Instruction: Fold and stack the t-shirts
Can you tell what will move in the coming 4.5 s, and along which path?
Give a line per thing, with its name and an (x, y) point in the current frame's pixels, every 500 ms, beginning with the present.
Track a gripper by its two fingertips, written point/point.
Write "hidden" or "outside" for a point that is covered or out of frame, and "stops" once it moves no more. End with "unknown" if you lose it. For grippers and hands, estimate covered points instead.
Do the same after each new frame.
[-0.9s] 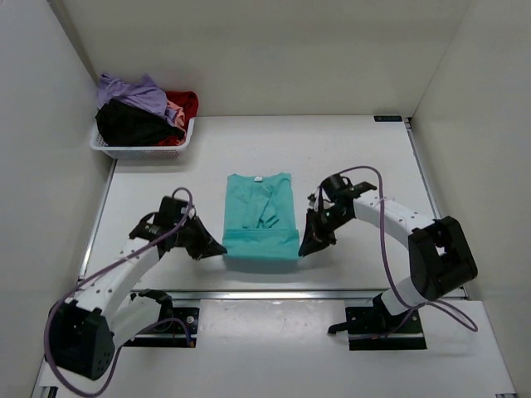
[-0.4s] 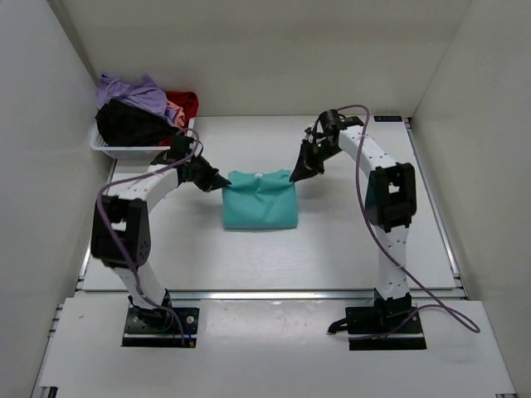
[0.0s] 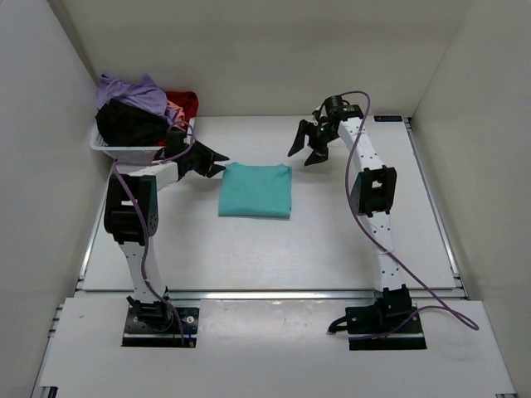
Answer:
teal t-shirt: (256, 191) (254, 191) (275, 189) (329, 170) (372, 154) (384, 145) (387, 143) stops
robot's left gripper: (225, 168)/(228, 159) (220, 162)/(222, 154) (233, 178)/(236, 171) (238, 185)/(241, 178) (243, 197)/(244, 196) (248, 205)/(249, 204) (250, 210)/(251, 208) (243, 182)/(243, 180) (208, 142)/(212, 137) (163, 132)/(177, 114)
robot's right gripper: (288, 157)/(303, 165) (267, 184)/(289, 184) (306, 185)/(308, 185) (380, 169)/(383, 169) (398, 151)/(400, 151) (409, 137)/(411, 137) (400, 132)/(426, 127) (393, 112)/(429, 110) (380, 179)/(404, 181) (361, 195)/(387, 202)

